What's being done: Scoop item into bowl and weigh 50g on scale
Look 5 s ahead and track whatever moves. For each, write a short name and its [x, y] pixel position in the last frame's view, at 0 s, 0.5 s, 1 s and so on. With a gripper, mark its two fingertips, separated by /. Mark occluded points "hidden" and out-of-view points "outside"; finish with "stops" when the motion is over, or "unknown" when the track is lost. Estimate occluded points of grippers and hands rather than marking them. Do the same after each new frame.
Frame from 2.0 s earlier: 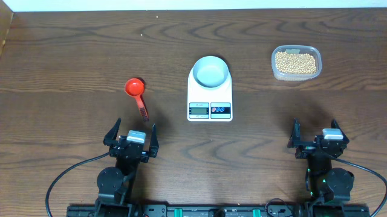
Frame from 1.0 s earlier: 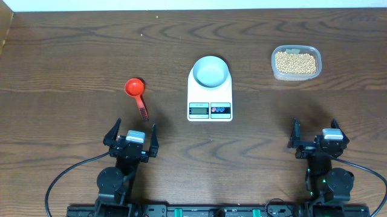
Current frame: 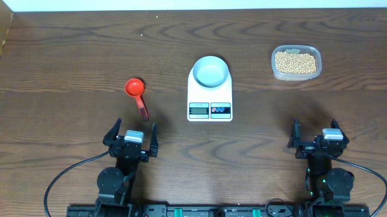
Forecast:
red measuring scoop: [137, 95] [137, 95] [137, 95] [137, 95] [137, 95] [137, 95] [137, 95] [137, 95] [137, 95] [134, 94] [128, 77]
robot's left gripper: [121, 120]/[153, 126] [123, 121]/[154, 126] [124, 110]/[156, 116] [134, 96]/[164, 103] [118, 84]/[146, 82] [105, 83]/[130, 77] [110, 90]/[131, 85] [115, 93]/[130, 89] [120, 92]/[130, 89] [125, 90]/[126, 90] [117, 74]/[118, 74]

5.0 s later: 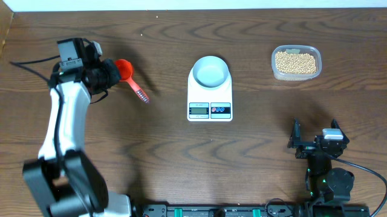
red measuring scoop: [128, 77] [151, 83] [155, 84] [155, 82] [155, 77] [156, 72] [156, 69] [157, 67] [167, 67] [182, 69] [197, 70]
robot's left gripper: [117, 74]/[118, 74] [139, 77]/[140, 77] [144, 78]/[145, 77] [144, 76]/[144, 75] [143, 73]/[144, 73] [143, 73]/[144, 72] [143, 72]/[144, 71] [146, 70]/[146, 69] [149, 69]/[149, 68] [168, 70]/[168, 69] [189, 75]/[190, 74]
robot's right gripper: [295, 120]/[331, 121] [295, 120]/[331, 121] [295, 120]/[331, 121] [295, 120]/[331, 121] [295, 120]/[331, 121] [295, 120]/[331, 121] [285, 122]/[318, 117] [273, 106]/[302, 93] [260, 81]/[276, 64] [229, 79]/[239, 60] [223, 77]/[231, 72]

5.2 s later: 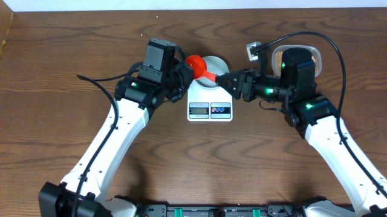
red measuring scoop: [203, 71] [205, 71] [207, 72] [208, 71] [208, 71] [209, 71] [215, 72] [235, 70] [262, 59] [281, 58] [288, 57]
robot's left gripper: [191, 76]/[192, 75] [191, 76]/[192, 75] [196, 78]/[197, 77] [198, 77]/[198, 76] [198, 77]/[199, 77] [197, 79]/[199, 75] [196, 81]/[201, 71] [177, 73]/[185, 65] [157, 64]/[169, 55] [143, 61]/[166, 55] [132, 61]/[160, 53]
robot's right gripper: [217, 79]/[225, 77] [217, 78]/[223, 77] [218, 77]/[222, 76] [218, 77]/[222, 77] [220, 76]/[220, 76] [220, 76]/[220, 76] [223, 76]/[223, 76] [240, 77]/[240, 77] [269, 59]/[269, 59] [284, 62]/[284, 62] [289, 62]/[289, 62]

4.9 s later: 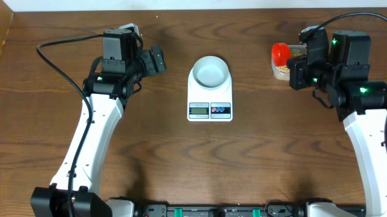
red measuring scoop: [286, 57] [292, 57] [300, 57] [303, 51] [300, 57] [301, 60] [303, 60] [304, 60] stops
robot's left gripper: [133, 61]/[161, 53] [129, 61]/[158, 53] [129, 61]/[158, 53] [129, 61]/[158, 53] [129, 61]/[158, 53] [129, 62]/[158, 55] [131, 60]/[160, 57] [132, 61]/[162, 59] stops
robot's right gripper: [288, 62]/[288, 62] [294, 62]/[294, 62] [302, 61]/[302, 61] [304, 56]/[304, 56] [304, 60]/[304, 60] [304, 62]/[304, 62] [306, 62]/[306, 62] stops

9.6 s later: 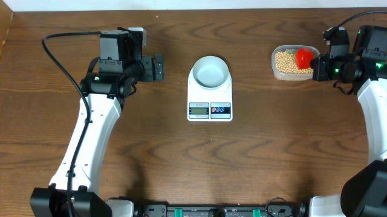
red measuring scoop: [309, 61] [307, 57] [304, 52] [298, 51] [295, 50] [295, 51] [295, 53] [295, 56] [295, 60] [294, 62] [294, 64]
robot's left gripper: [132, 60]/[162, 61] [132, 60]/[162, 61] [132, 60]/[162, 61] [132, 60]/[162, 61] [132, 60]/[162, 61] [132, 60]/[162, 61] [132, 60]/[162, 61] [132, 60]/[162, 60] [134, 62]/[163, 60] [139, 62]/[167, 60] [145, 63]/[173, 61]
robot's right gripper: [312, 62]/[312, 62] [313, 57]/[313, 57] [307, 55]/[307, 55] [300, 53]/[300, 53] [298, 53]/[298, 53] [298, 53]/[298, 53] [298, 54]/[298, 54] [297, 59]/[297, 59] [298, 63]/[298, 63] stops

